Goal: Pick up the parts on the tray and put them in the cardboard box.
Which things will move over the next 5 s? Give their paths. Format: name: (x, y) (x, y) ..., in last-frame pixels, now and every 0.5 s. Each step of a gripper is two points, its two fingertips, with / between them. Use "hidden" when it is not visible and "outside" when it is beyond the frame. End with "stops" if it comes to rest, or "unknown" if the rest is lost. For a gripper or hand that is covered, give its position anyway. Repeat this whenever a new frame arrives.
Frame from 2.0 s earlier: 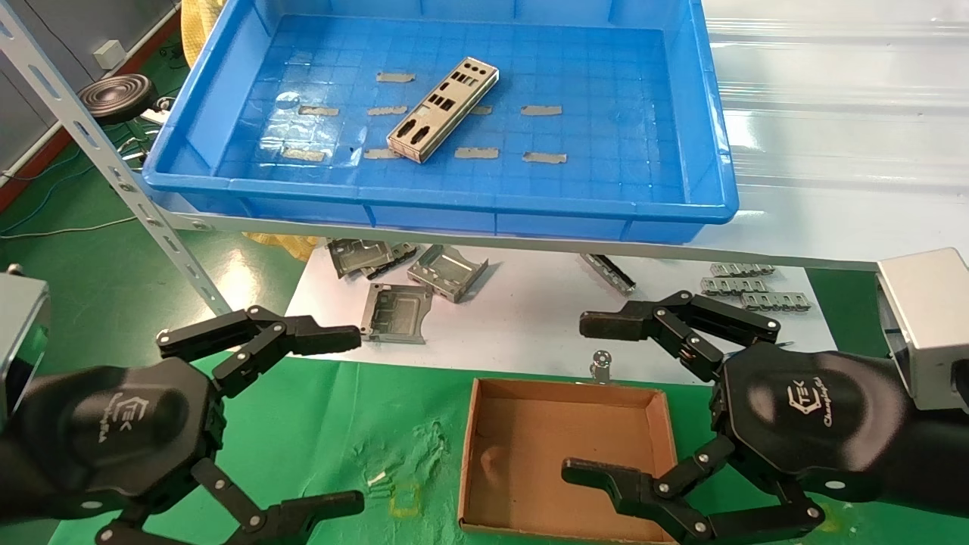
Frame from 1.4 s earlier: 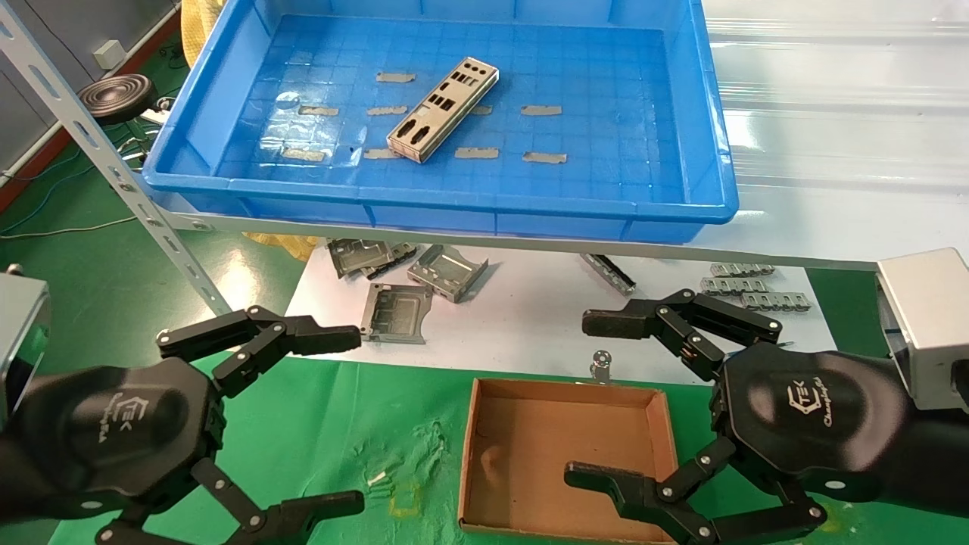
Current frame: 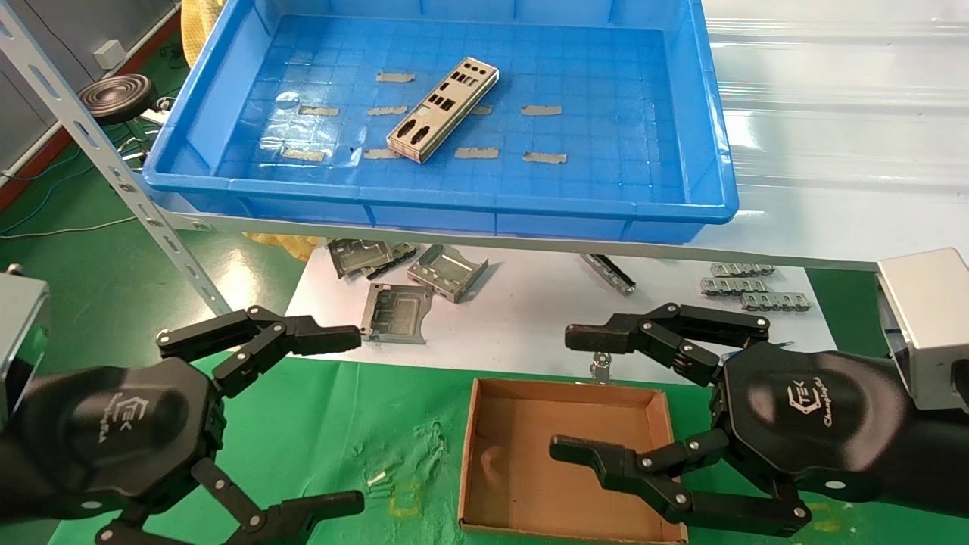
robot's left gripper: (351, 487)/(350, 355) (351, 487)/(350, 355) (375, 375)/(361, 266) (457, 156)/(423, 79) (486, 117)/(448, 65) (484, 110)/(443, 65) (482, 106)/(439, 67) (478, 101)/(441, 72) (471, 94)/(450, 77) (470, 76)/(453, 63) (477, 56)/(460, 44)
robot's right gripper: (563, 458)/(570, 337) (551, 421)/(555, 363) (548, 398)/(549, 384) (548, 394)/(549, 387) (548, 394)/(549, 387) (548, 394)/(549, 387) (549, 407)/(551, 375) (555, 439)/(561, 349) (570, 470)/(577, 330) (575, 478)/(582, 325) (575, 479)/(582, 325)

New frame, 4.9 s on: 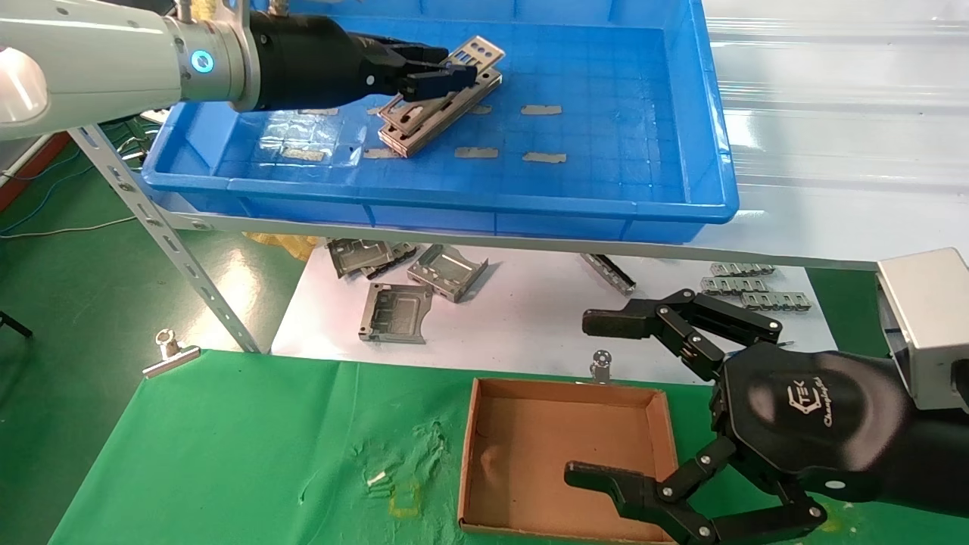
silver metal I/O shield plate: (441, 86) (452, 118) (471, 289) (534, 418) (568, 453) (562, 444) stops
robot's left gripper: (474, 63)/(457, 50) (489, 80)/(475, 63) (493, 288)/(489, 260) (559, 417)/(556, 389) (586, 460)/(585, 433) (586, 453)/(586, 420) (599, 487)/(594, 423) (598, 504)/(586, 416) (573, 485)/(559, 395) (518, 456)/(503, 364) (454, 446)/(441, 346)

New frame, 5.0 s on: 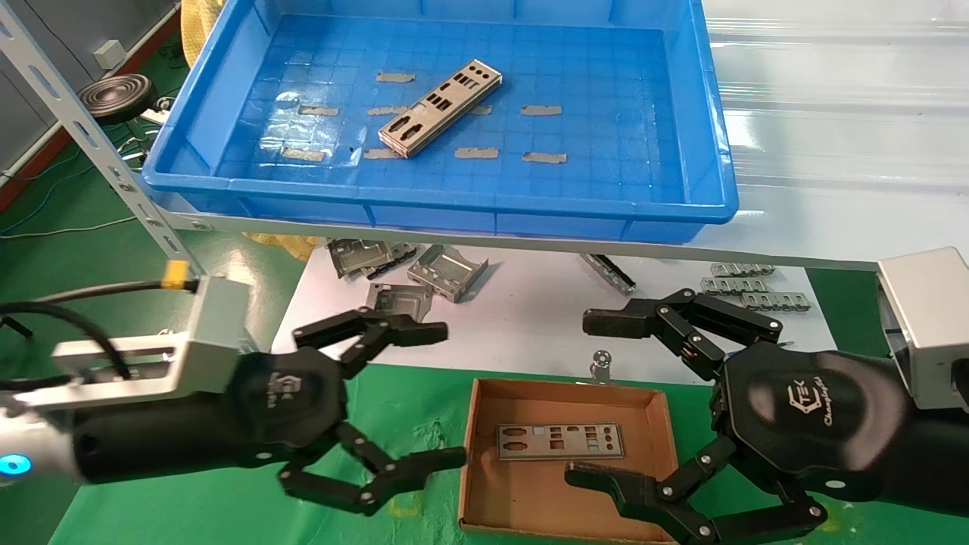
robot's left gripper: (454, 446)/(441, 346) (383, 465)/(377, 346) (343, 494)/(344, 358) (347, 490)/(347, 356) stops

